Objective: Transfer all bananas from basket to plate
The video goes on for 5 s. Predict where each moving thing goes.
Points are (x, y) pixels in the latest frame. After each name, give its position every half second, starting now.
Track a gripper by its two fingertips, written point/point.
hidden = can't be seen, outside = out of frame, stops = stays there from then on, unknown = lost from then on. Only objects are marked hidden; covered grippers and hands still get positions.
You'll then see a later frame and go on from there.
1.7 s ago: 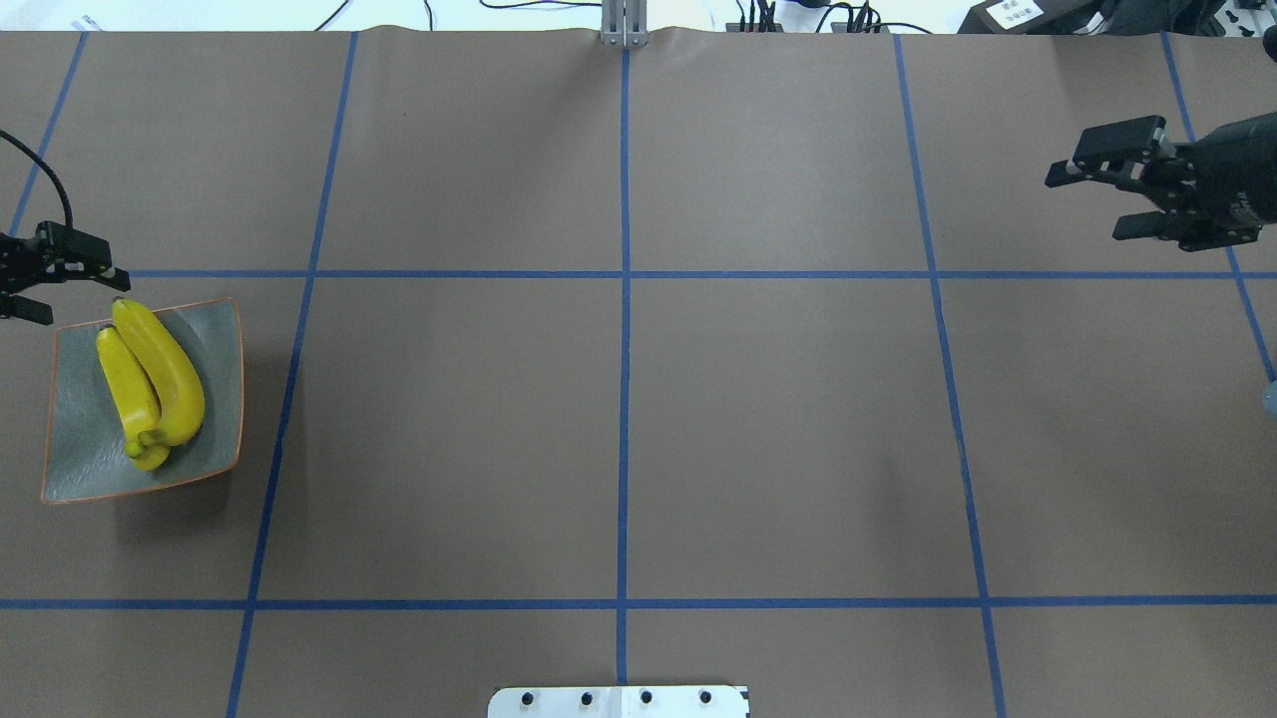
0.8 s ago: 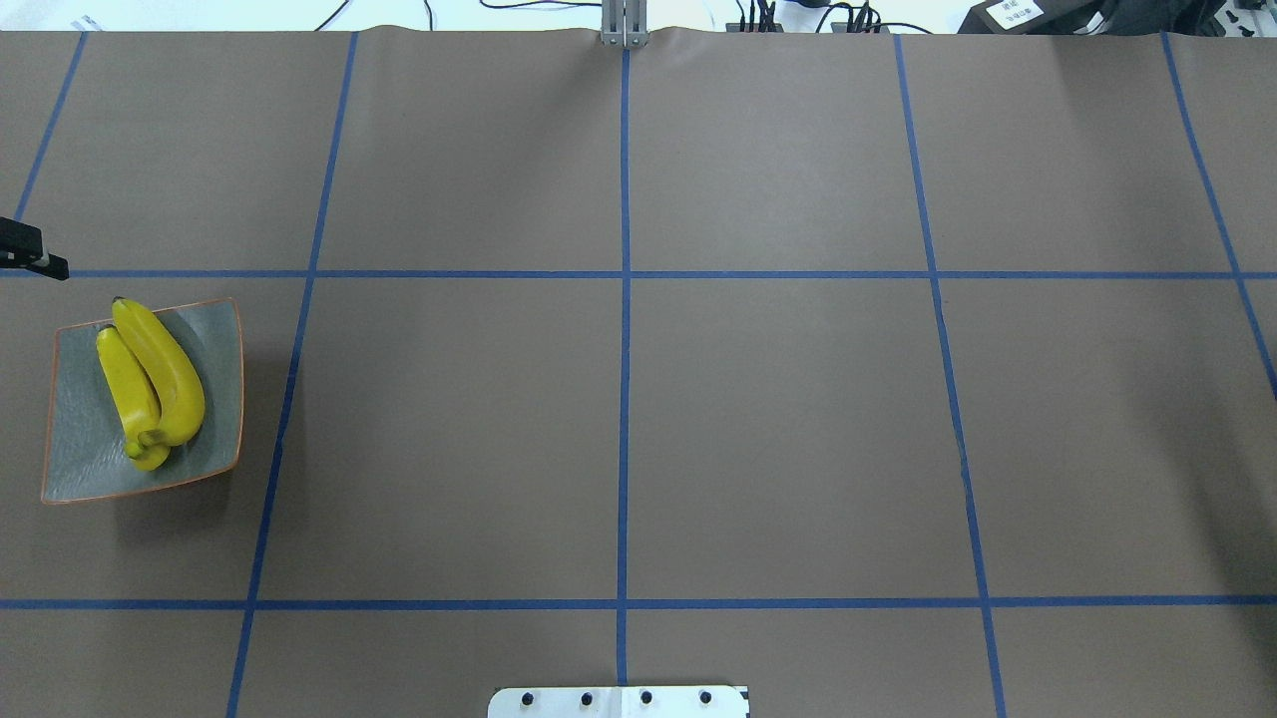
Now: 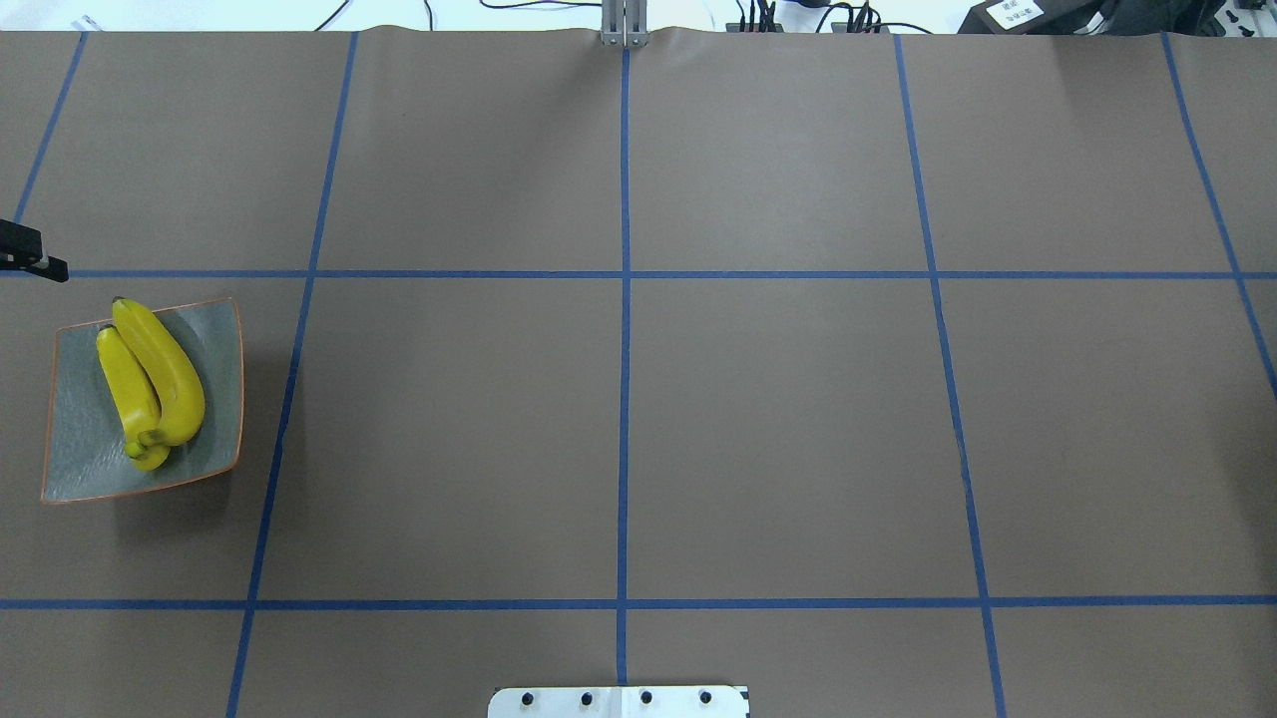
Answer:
robot's left gripper: outside/(65, 274) outside/(67, 272) outside/(66, 272) outside/(67, 271) outside/(67, 268) outside/(67, 268) outside/(68, 269) outside/(68, 268) (17, 286)/(88, 253) (137, 252)/(200, 203) (272, 224)/(331, 162)
robot's right gripper: outside outside outside outside outside outside outside outside outside outside (1108, 241)/(1135, 230)

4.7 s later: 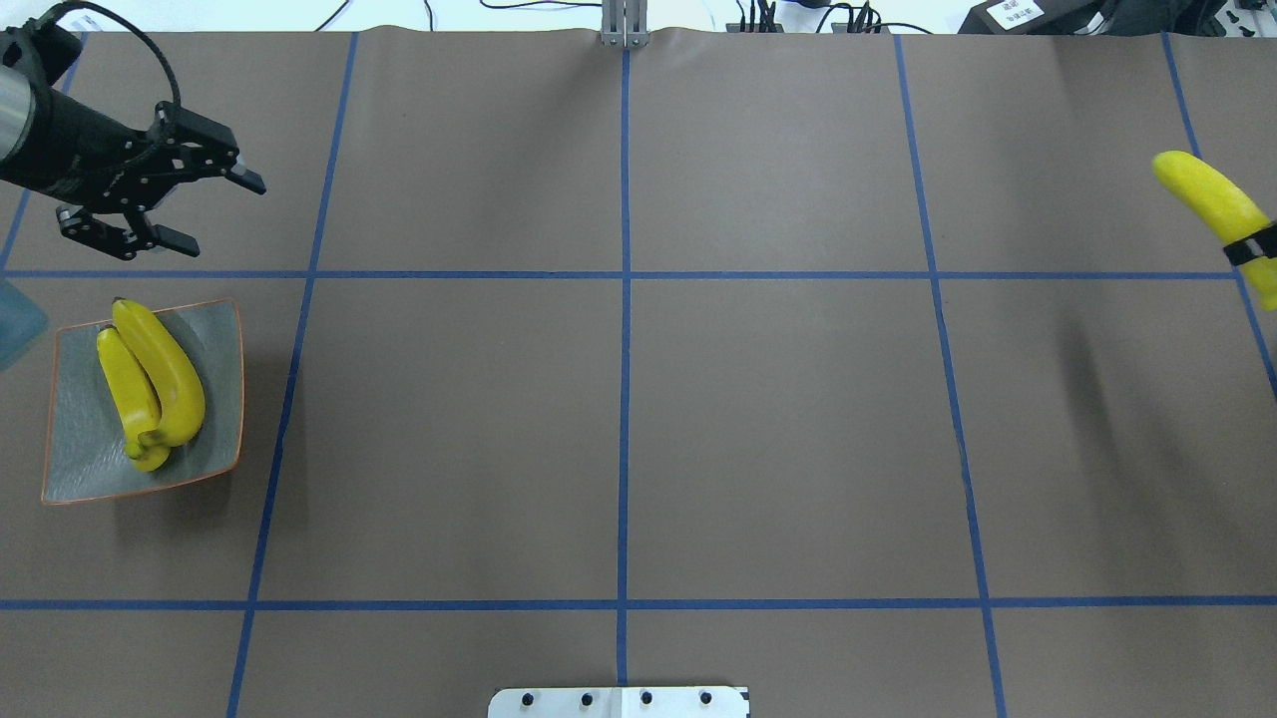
yellow banana: (1225, 217) (1031, 221) (893, 254) (803, 274) (772, 266) (740, 259) (714, 253) (712, 248) (710, 238) (710, 228) (708, 227)
robot's left gripper: (198, 244)/(259, 189) (358, 218)/(417, 153) (504, 219)/(565, 148) (585, 235)/(647, 162) (624, 246)/(682, 169) (650, 248)/(704, 166) (667, 242)/(714, 154) (680, 214)/(714, 119) (681, 206)/(710, 115) (691, 199)/(714, 124) (701, 185)/(714, 141)
robot's right gripper: (1234, 258)/(1260, 242) (1026, 245)/(1053, 237) (870, 285)/(899, 280) (785, 286)/(816, 284) (735, 272)/(767, 272) (709, 278)/(741, 278) (696, 265)/(729, 267) (695, 260)/(726, 264) (694, 253)/(725, 259) (693, 237)/(723, 244) (691, 233)/(722, 240)

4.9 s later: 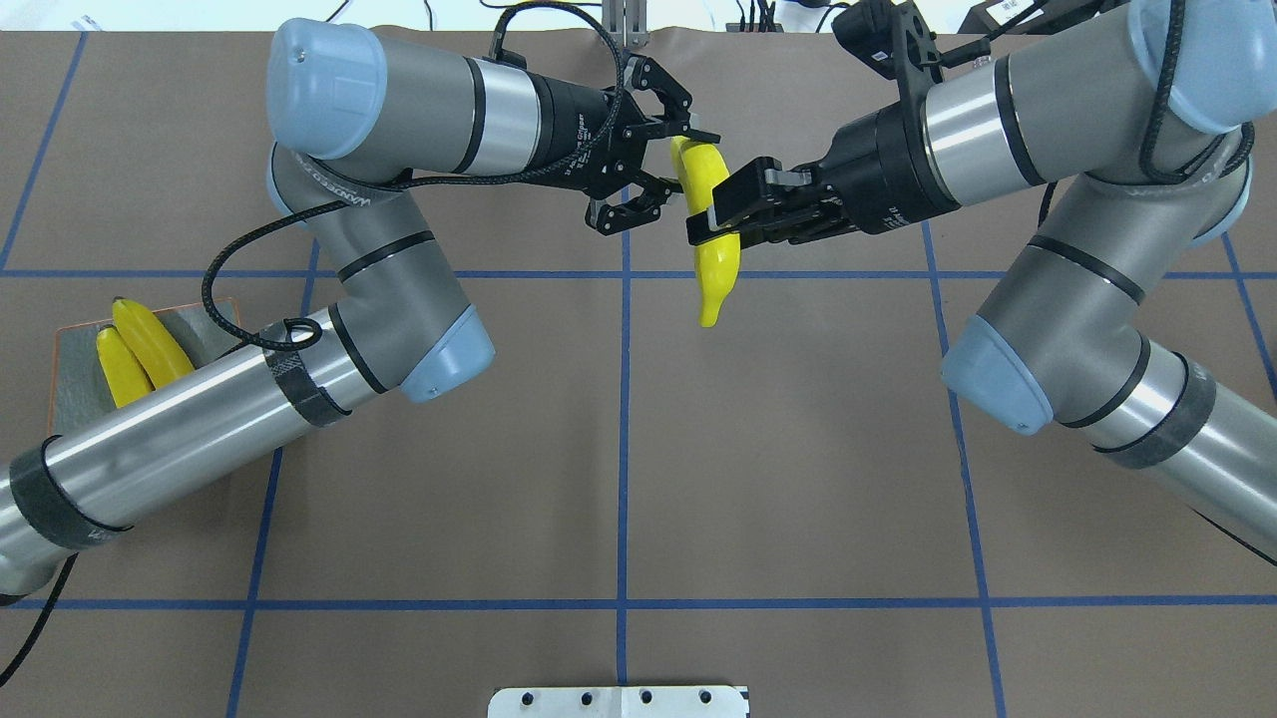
yellow banana: (710, 225) (700, 232) (683, 240) (491, 265) (244, 270) (89, 303) (58, 334) (59, 365) (65, 398) (71, 431) (94, 433)
robot's left gripper: (700, 185)/(714, 142) (701, 186)/(715, 142) (672, 199)/(685, 156) (508, 222)/(521, 182) (263, 227)/(276, 191) (91, 261)/(104, 227) (38, 283)/(50, 249) (60, 353)/(76, 322) (45, 389)/(63, 358) (57, 396)/(76, 366) (54, 401)/(77, 369)
robot's right gripper: (692, 234)/(722, 240) (685, 226)/(734, 237) (697, 223)/(762, 239) (768, 228)/(825, 244) (845, 212)/(900, 232) (884, 215)/(939, 236) (900, 213)/(956, 235) (904, 209)/(960, 232) stops

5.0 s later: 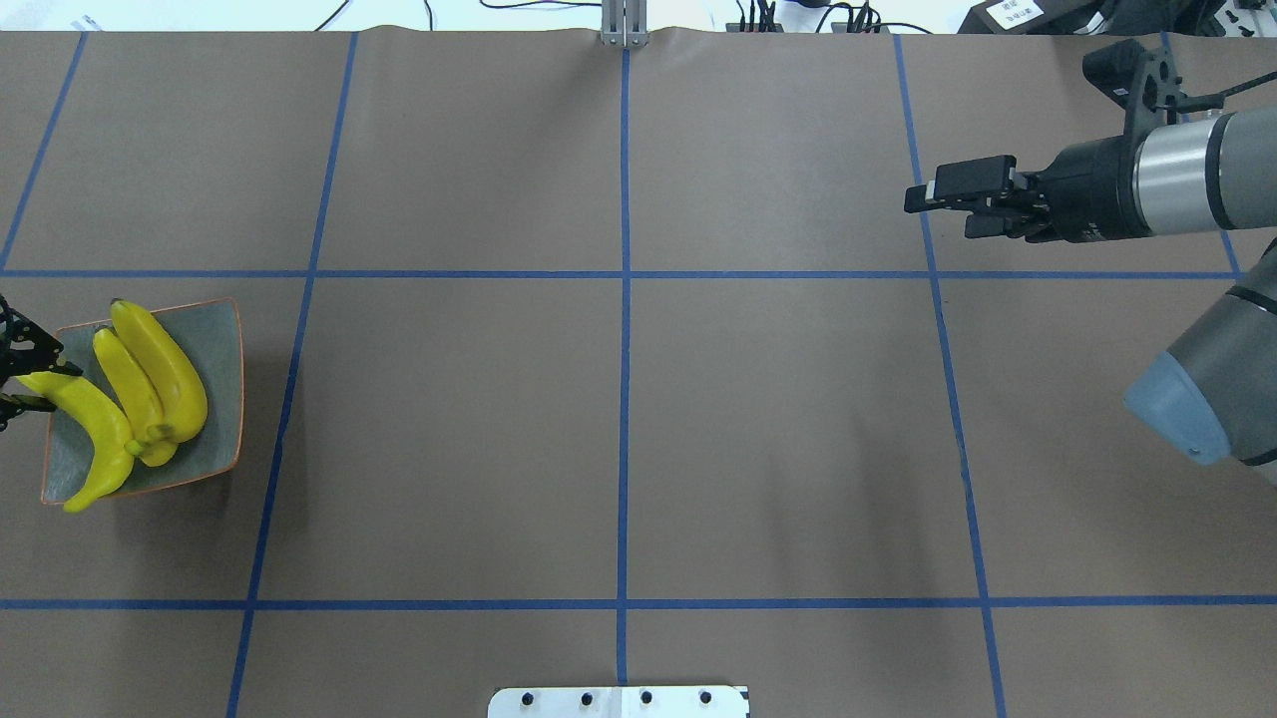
yellow banana: (94, 433) (99, 420) (96, 412) stops
robot's left gripper: (54, 401)/(77, 369) (53, 403)/(83, 364) (19, 392)/(70, 324) outside/(35, 287) outside/(44, 276) stops
robot's right gripper: (908, 203)/(963, 227) (909, 201)/(964, 225) (953, 197)/(1008, 223) (1122, 221)/(1181, 245) outside outside outside outside outside outside outside

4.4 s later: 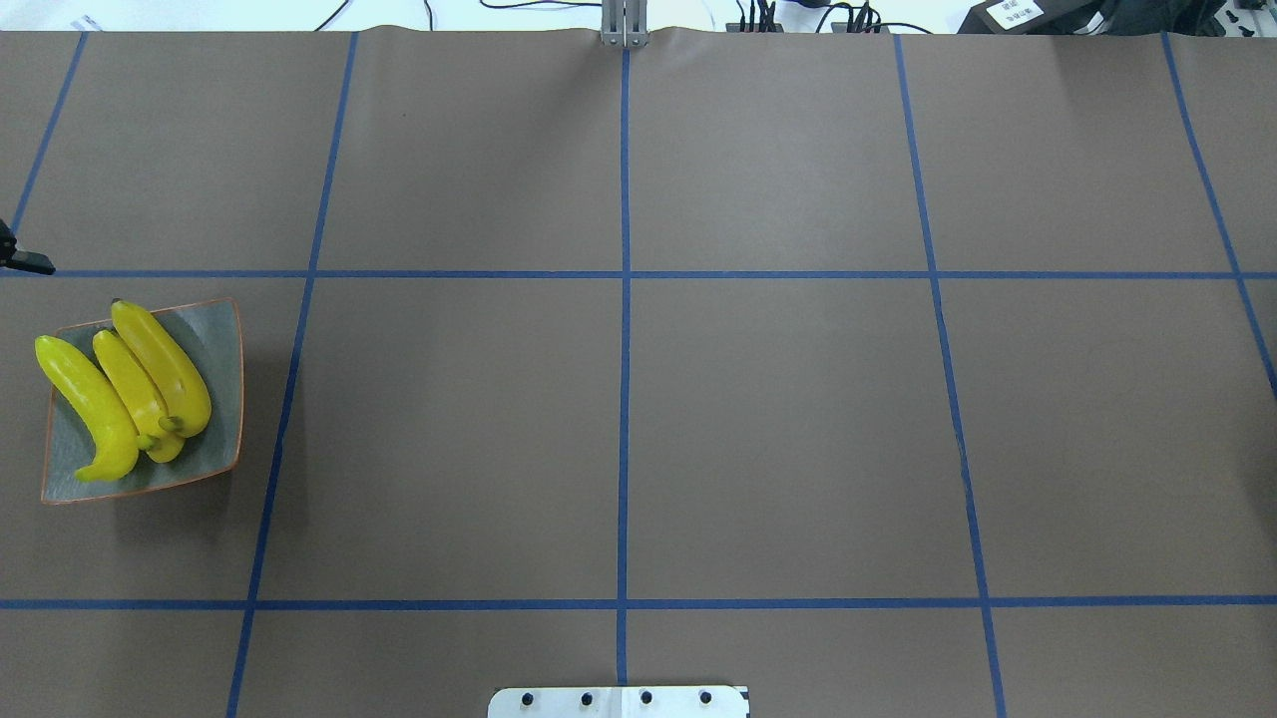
large yellow banana: hidden hidden hidden hidden hidden hidden hidden hidden (734, 263) (716, 263) (689, 263)
robot's left gripper: outside/(50, 268) outside/(49, 269) outside/(48, 267) outside/(49, 267) (5, 328)/(58, 262) (95, 259)/(139, 187) (214, 195)/(255, 115) (334, 188)/(379, 106) (408, 206)/(458, 126) (479, 227)/(534, 144) (576, 253)/(633, 171)
robot's right gripper: outside outside outside outside outside outside (1194, 237)/(1225, 228) (950, 236)/(980, 234) (753, 275)/(787, 274) (678, 262)/(715, 264) (654, 267)/(691, 271)

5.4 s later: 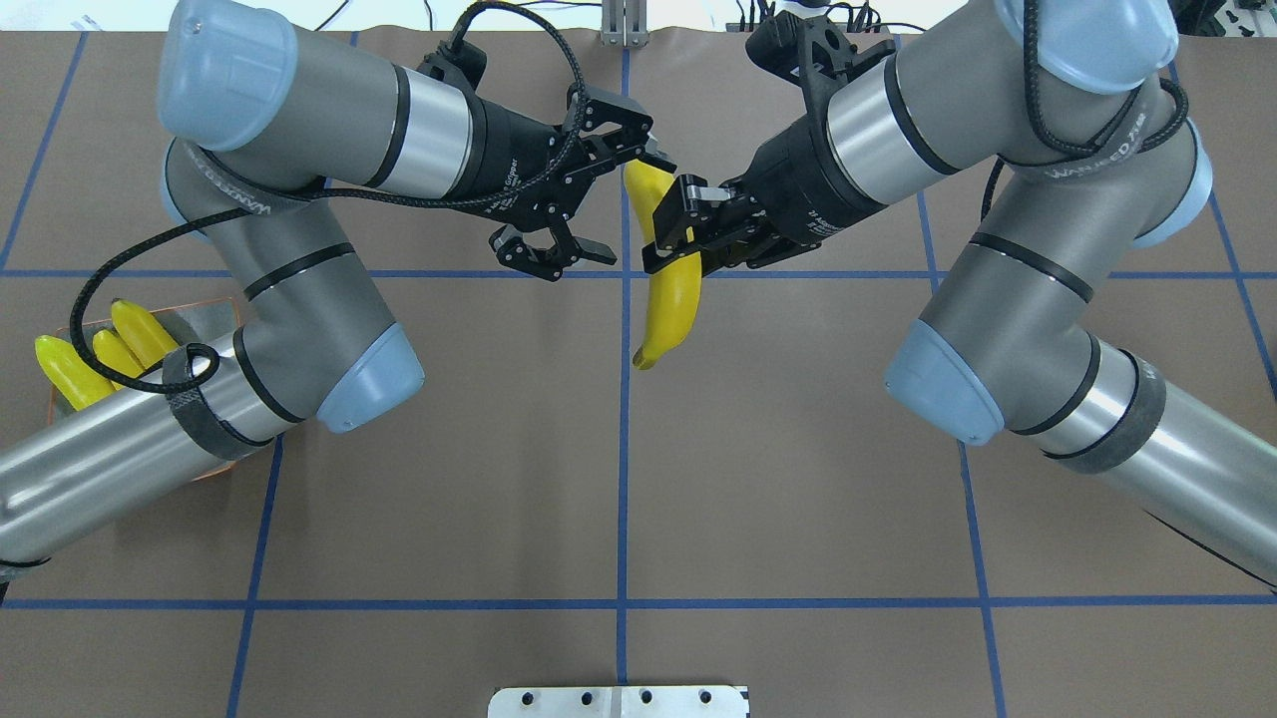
large yellow banana: (666, 263) (666, 269) (666, 274) (668, 279) (670, 283) (629, 295) (453, 252) (315, 279) (247, 321) (204, 349) (170, 373)
robot's left gripper: (613, 252)/(668, 169) (628, 246)/(677, 166) (638, 233)/(677, 164) (647, 227)/(676, 174) (654, 223)/(675, 184) (610, 238)/(629, 199) (430, 206)/(444, 168) (288, 231)/(306, 197) (220, 276)/(245, 246) (182, 305)/(215, 281) (159, 319)/(197, 300)
robot's right gripper: (649, 264)/(686, 271) (646, 266)/(682, 274) (647, 273)/(683, 281) (649, 277)/(684, 286) (641, 270)/(698, 285) (671, 246)/(744, 267) (792, 213)/(854, 239) (862, 205)/(922, 233) (890, 208)/(951, 236) (898, 212)/(959, 240) (900, 213)/(961, 241)

